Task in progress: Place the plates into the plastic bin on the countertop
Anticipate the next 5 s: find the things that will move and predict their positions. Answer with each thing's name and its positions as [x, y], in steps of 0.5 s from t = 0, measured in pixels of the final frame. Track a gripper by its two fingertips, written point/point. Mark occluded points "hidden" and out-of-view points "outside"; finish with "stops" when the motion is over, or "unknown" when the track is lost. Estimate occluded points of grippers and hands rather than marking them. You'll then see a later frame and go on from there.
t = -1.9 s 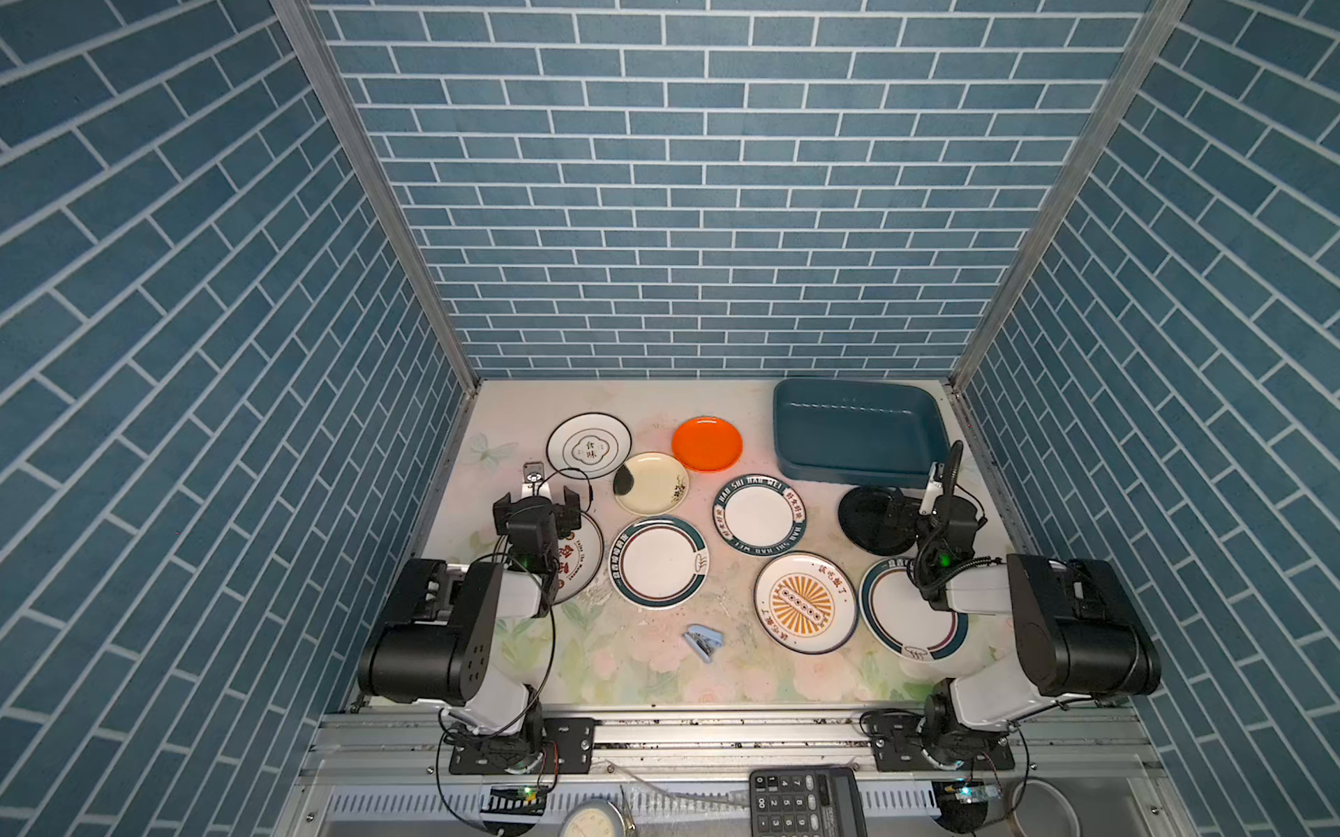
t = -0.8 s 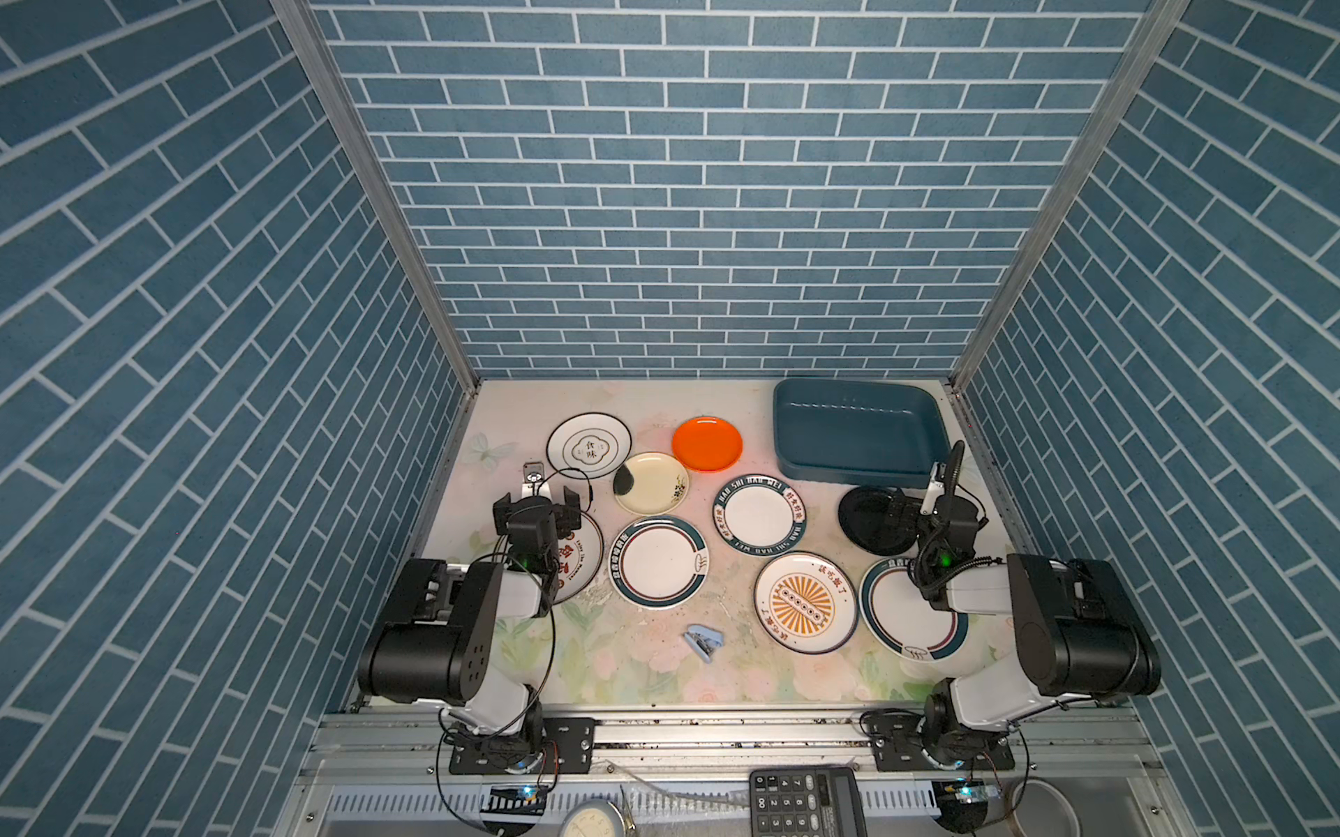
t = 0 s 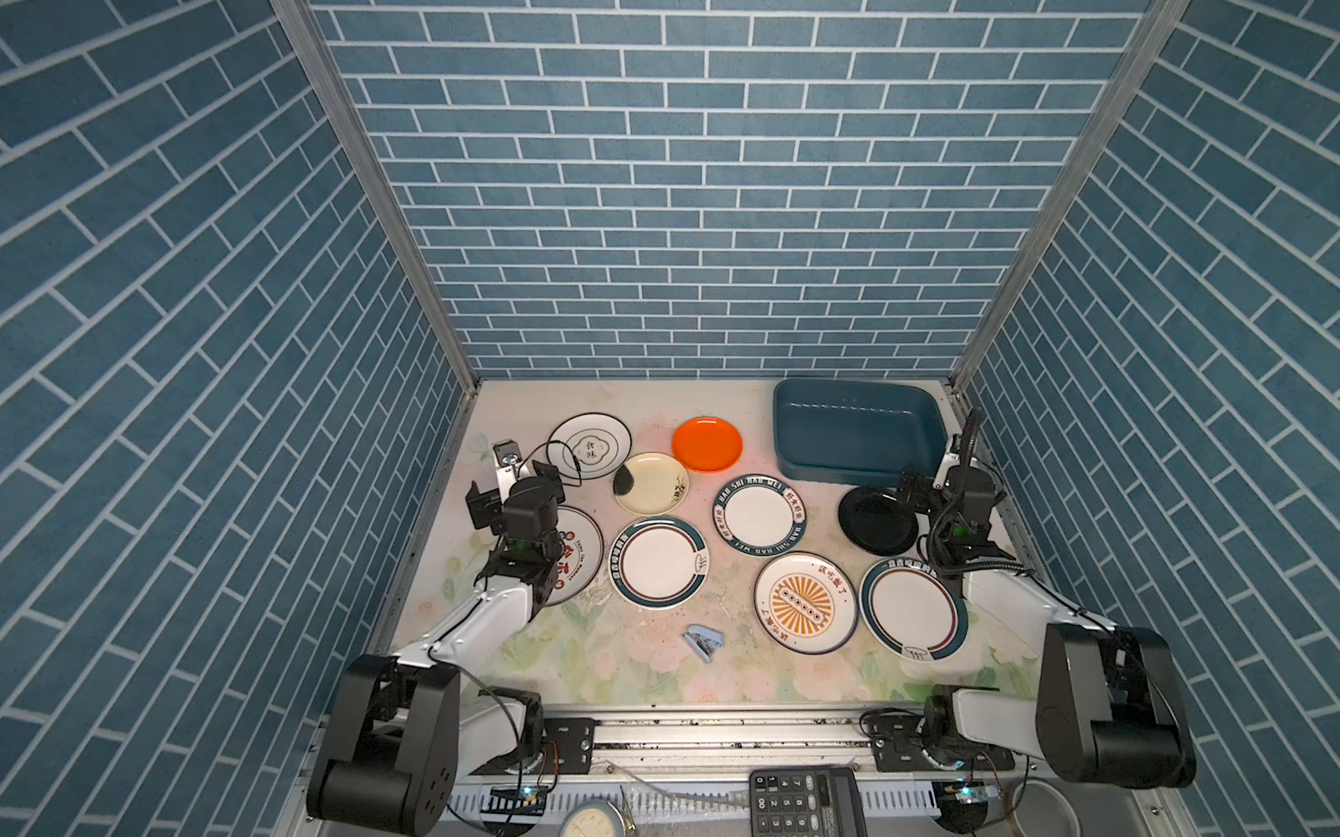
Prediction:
white plate with red characters: [549, 555] [549, 555] [549, 555] [549, 555] [549, 555] [549, 552] [537, 548] [533, 533] [561, 508] [626, 484] [673, 462]
robot's left gripper: [477, 482]/[533, 464] [466, 535]/[519, 505] [466, 604]/[504, 559] [504, 609]/[524, 569] [512, 599]/[522, 577] [512, 593]/[515, 585] [507, 579]/[509, 575] [490, 562]/[492, 559] [520, 540]/[522, 537] [579, 490]/[582, 487] [630, 479]/[633, 477]
robot's right gripper: [911, 465]/[966, 476] [863, 450]/[909, 462] [840, 474]/[879, 483] [837, 493]/[872, 499] [832, 504]/[867, 511] [833, 503]/[866, 510] [830, 502]/[862, 511] [821, 491]/[851, 505] [780, 459]/[808, 471] [733, 462]/[758, 469] [727, 463]/[749, 467]

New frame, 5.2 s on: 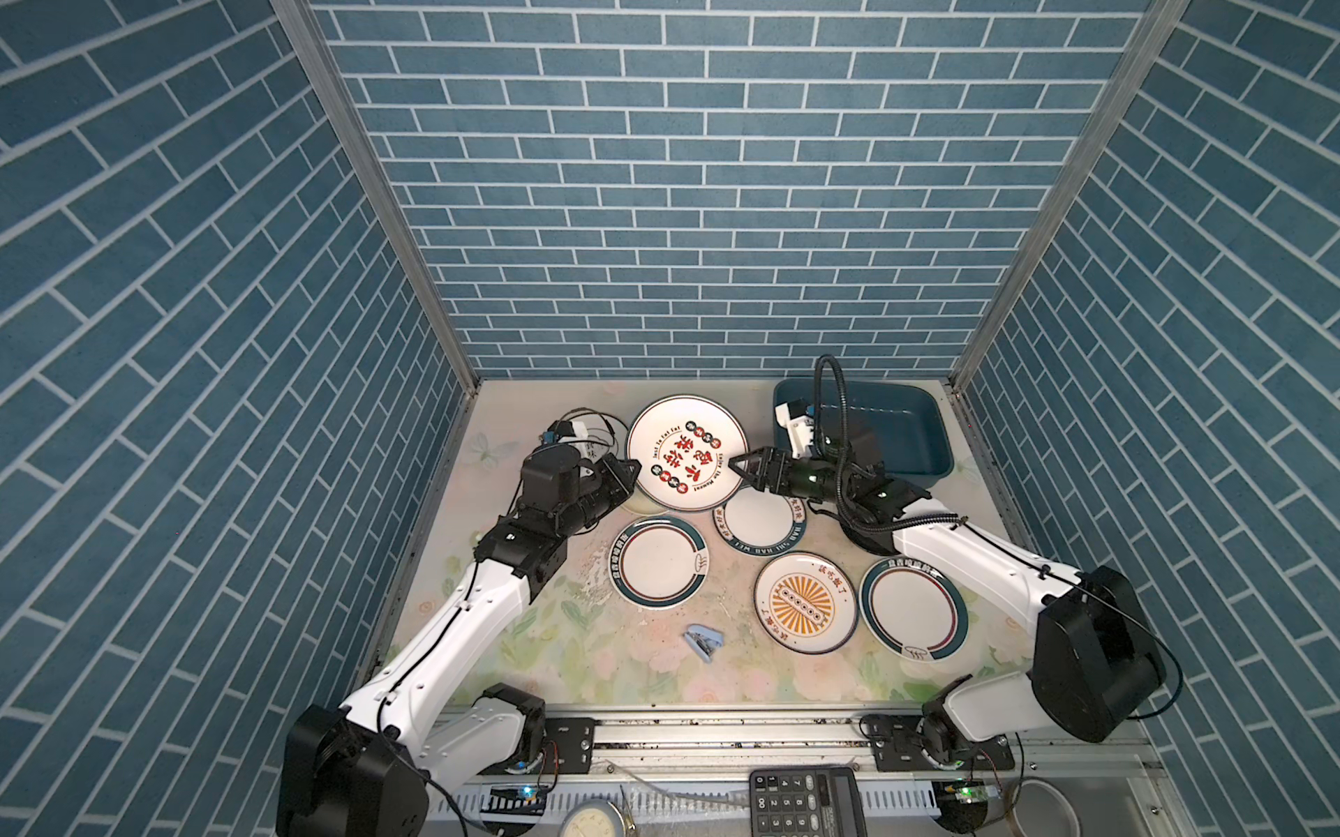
white plate with red characters: [687, 452] [697, 454] [720, 438] [769, 418] [818, 412] [844, 421] [840, 426] [826, 432] stops
robot's left gripper: [637, 465]/[639, 464] [648, 466]/[650, 464] [636, 473]/[661, 454] [608, 445]/[649, 420] [583, 481]/[628, 457] [597, 480]/[640, 458] [590, 492]/[632, 471] [592, 486]/[637, 468] [568, 502]/[618, 484] [561, 543]/[612, 524] [568, 584]/[616, 562]
robot's right gripper: [729, 462]/[749, 467] [736, 461]/[744, 464] [741, 456]/[742, 457] [794, 433]/[796, 434] [864, 425]/[866, 427] [883, 425]/[886, 426] [876, 429]/[878, 430] [845, 415]/[876, 439] [882, 408]/[921, 434] [892, 504]/[935, 528] [875, 531]/[915, 553]

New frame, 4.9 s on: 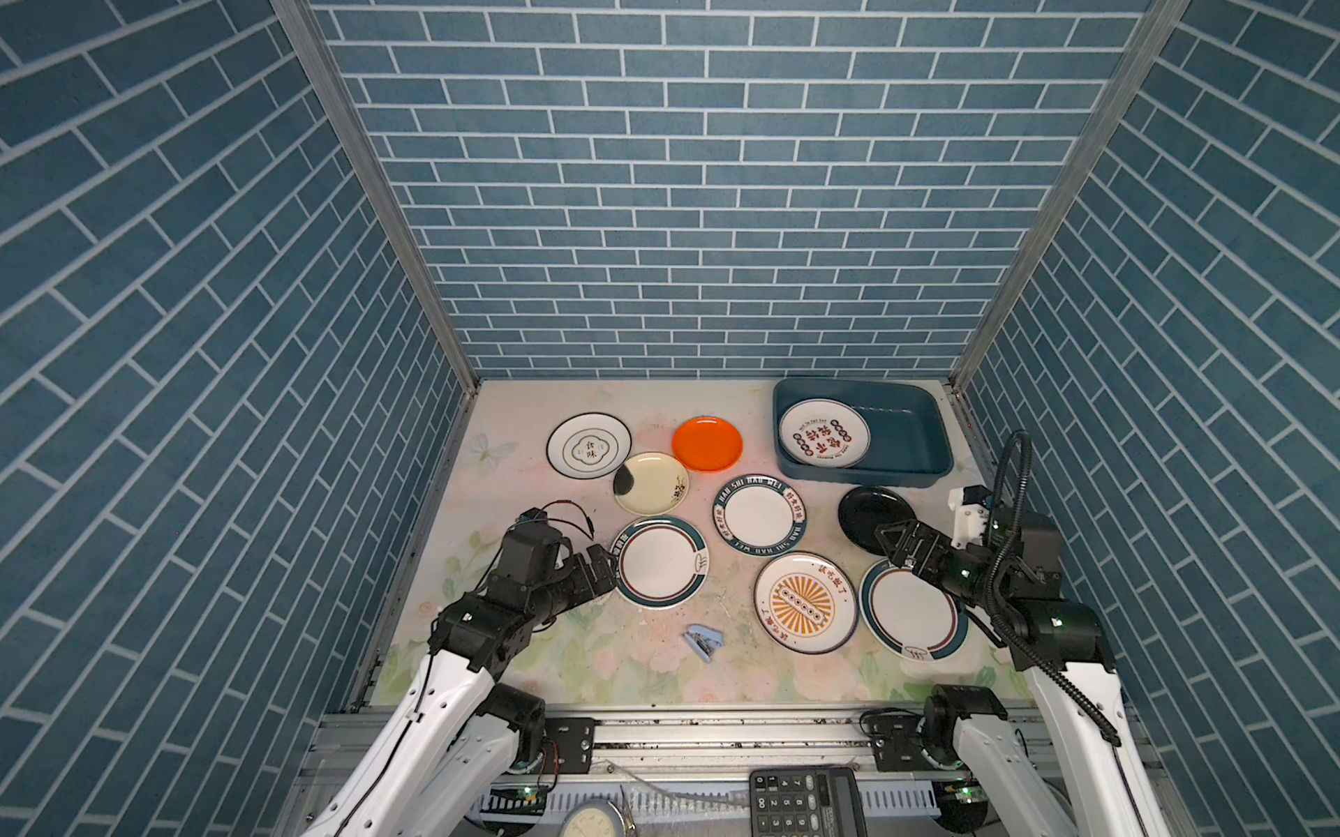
green and red rimmed plate: [660, 561] [660, 561] [660, 561] [660, 561] [660, 561] [660, 561] [662, 561] [661, 555] [660, 542] [662, 529] [701, 524]
robot's left gripper: [566, 583]/[615, 560] [571, 593]/[618, 570] [575, 604]/[621, 581] [581, 608]/[620, 585] [590, 605]/[623, 584] [609, 582]/[630, 569] [616, 574]/[621, 571] [608, 565]/[610, 563] [604, 553]/[606, 551] [613, 536]/[615, 534] [655, 523]/[657, 522]
robot's right gripper: [878, 530]/[918, 552] [873, 552]/[912, 576] [868, 566]/[902, 594] [863, 560]/[894, 588] [862, 544]/[890, 574] [862, 540]/[889, 570] [866, 539]/[893, 570] [868, 538]/[893, 569] [863, 537]/[884, 566] [834, 536]/[852, 563] [797, 530]/[816, 553]

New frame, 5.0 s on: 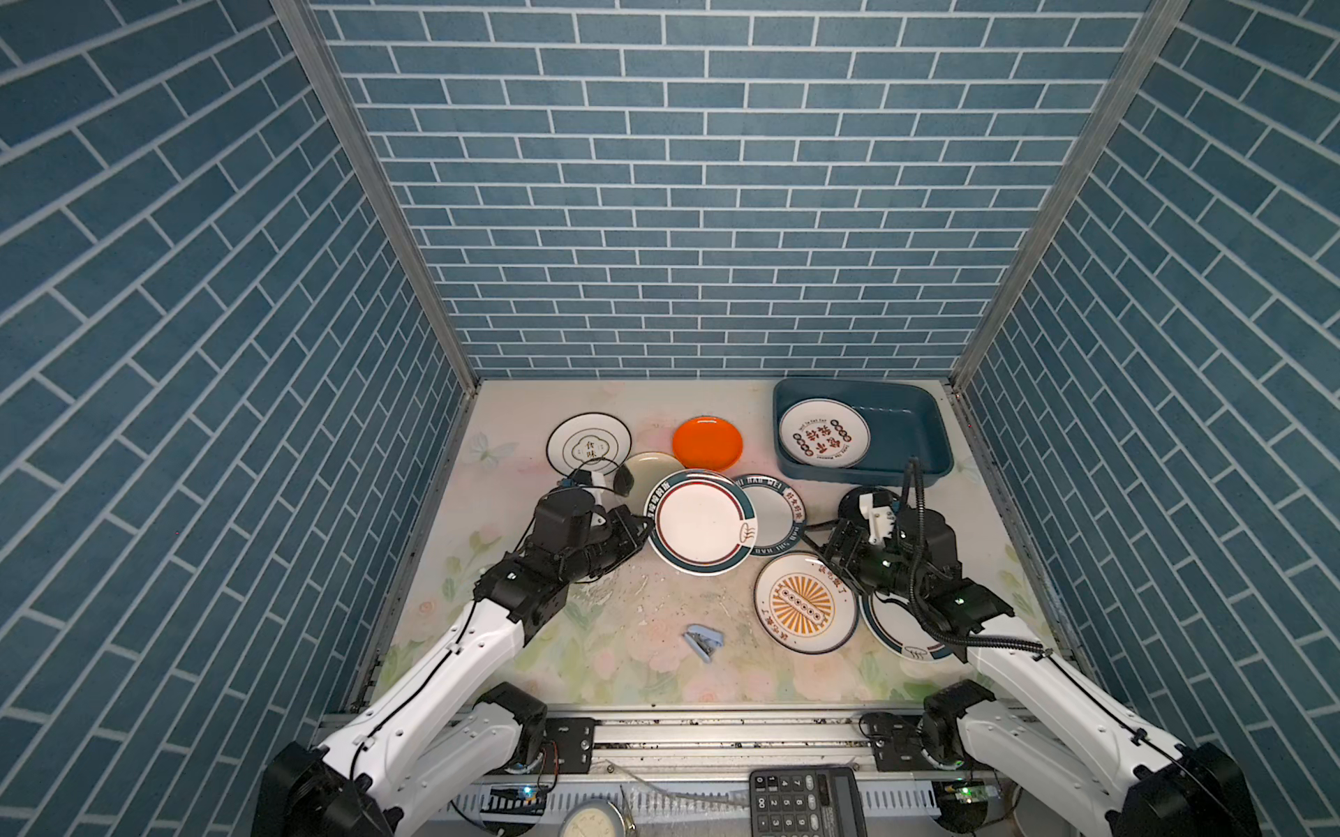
green and red rimmed plate: [699, 523] [727, 529] [735, 525] [735, 525] [740, 531] [753, 505] [795, 438] [816, 431] stops
robot's left gripper: [652, 524]/[654, 522] [678, 528]/[680, 526] [686, 522]/[688, 521] [686, 524]/[688, 522] [665, 527]/[706, 510] [652, 524]/[696, 511] [636, 524]/[685, 518] [629, 526]/[681, 524] [640, 515]/[691, 516] [641, 512]/[692, 512] [629, 519]/[681, 517]
robot's right gripper: [799, 531]/[818, 554] [783, 528]/[798, 545] [779, 529]/[787, 537] [778, 529]/[779, 530] [782, 536]/[783, 537] [789, 502]/[790, 503] [832, 429]/[834, 431] [861, 408]/[863, 410] [848, 411]/[856, 415] [836, 406]/[874, 426] [889, 434]/[934, 457]

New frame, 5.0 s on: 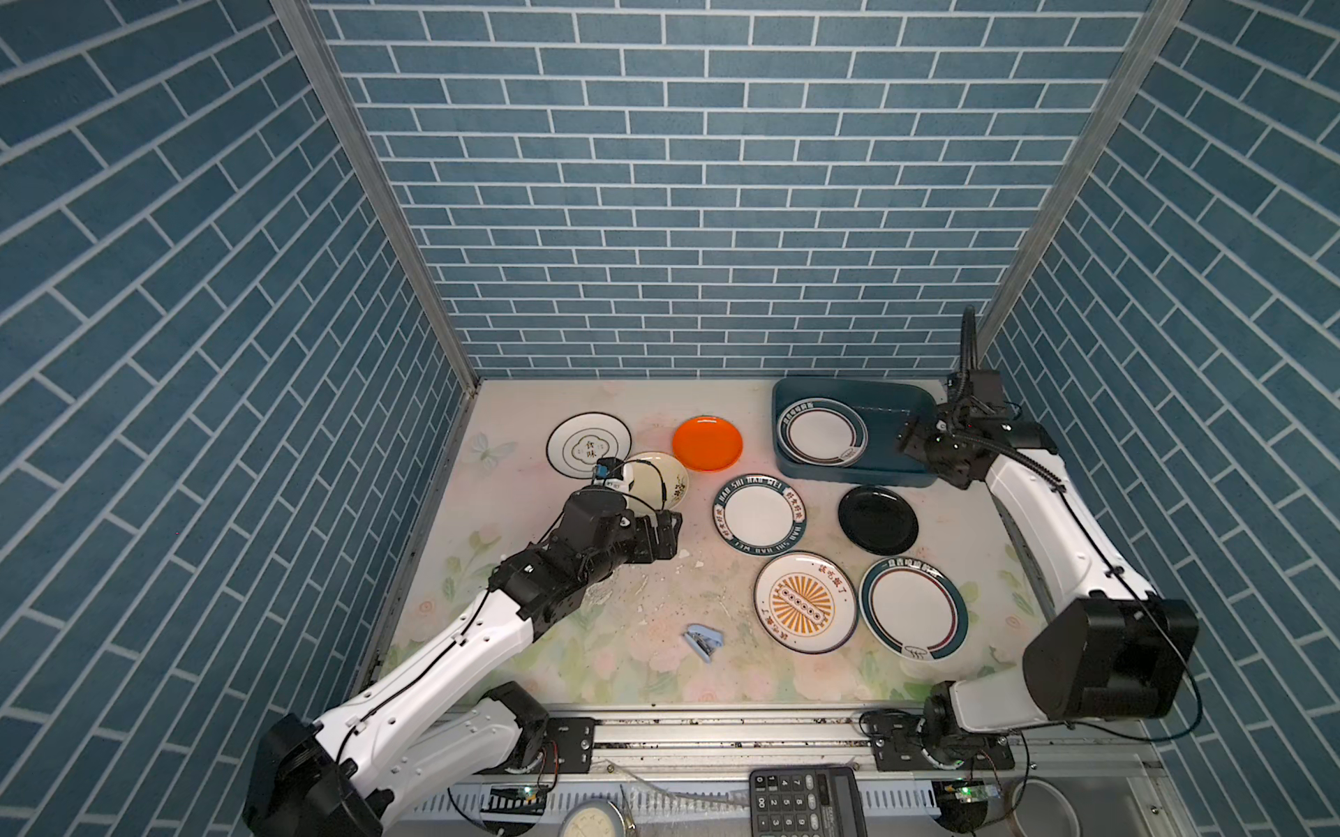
robot's left gripper: [629, 520]/[681, 518] [648, 528]/[695, 530] [640, 545]/[685, 545] [646, 542]/[692, 544] [660, 529]/[705, 535] stops
robot's right gripper: [894, 440]/[938, 465] [913, 540]/[959, 571] [913, 572]/[955, 609] [913, 595]/[955, 637] [937, 600]/[981, 647] [916, 616]/[954, 664] [907, 617]/[941, 663] [905, 617]/[935, 663] [914, 628]/[929, 657] [919, 634]/[922, 641] [927, 631]/[929, 636]

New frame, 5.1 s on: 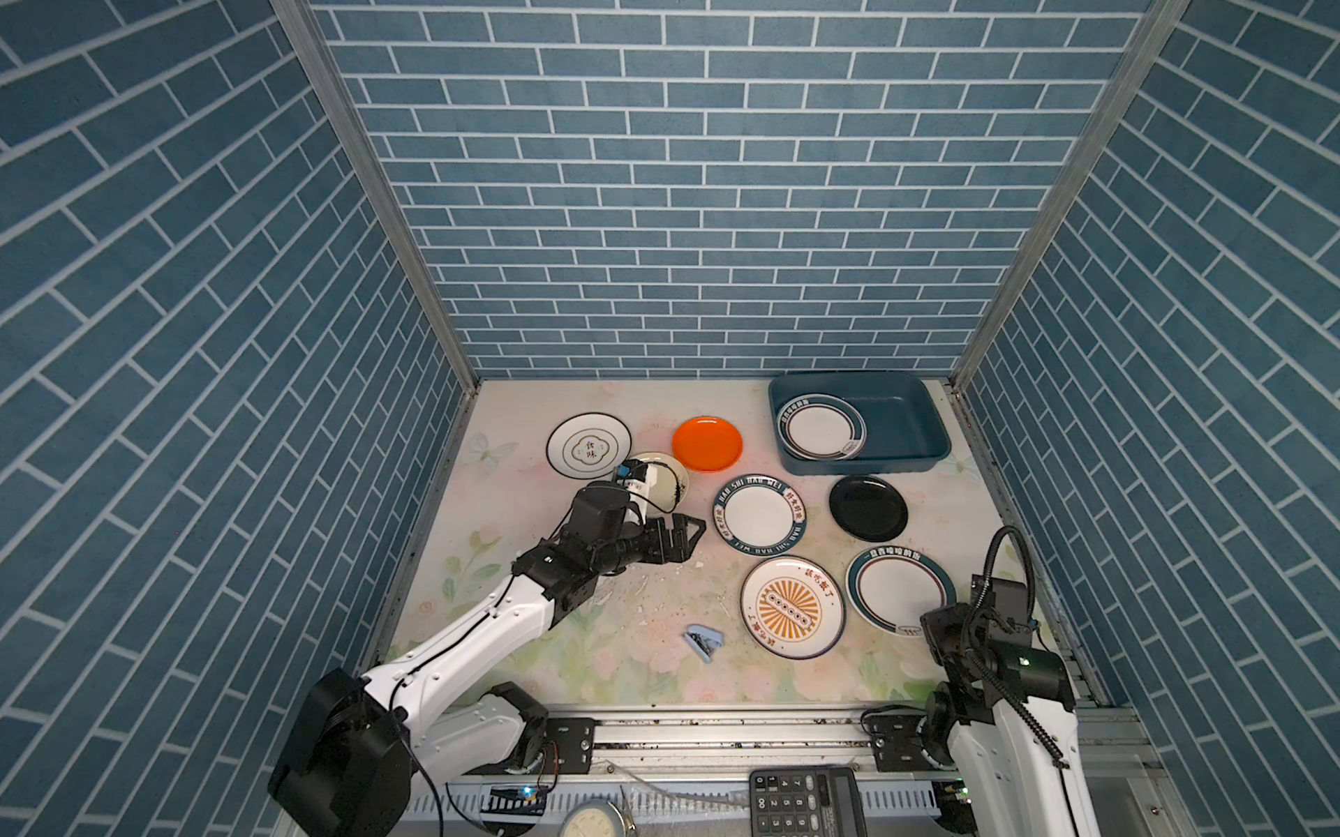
green and red rimmed plate: [900, 590] [908, 585] [914, 577] [903, 572] [895, 561] [891, 530] [882, 479] [876, 448] [856, 428] [829, 412] [821, 425]
robot's left gripper: [661, 524]/[704, 525] [661, 524]/[704, 525] [655, 530]/[699, 529] [654, 526]/[697, 521] [654, 522]/[697, 515] [651, 517]/[695, 510] [654, 512]/[696, 504] [671, 493]/[710, 489] [712, 490]/[741, 487] [715, 476]/[747, 479] [706, 476]/[741, 480]
robot's right gripper: [929, 631]/[931, 635] [940, 621]/[942, 624] [952, 606]/[953, 608] [940, 598]/[942, 600] [936, 587]/[938, 589] [934, 548]/[935, 551] [925, 497]/[927, 499] [919, 464]/[920, 466] [887, 430]/[888, 431] [858, 420]/[860, 422] [830, 396]/[863, 423]

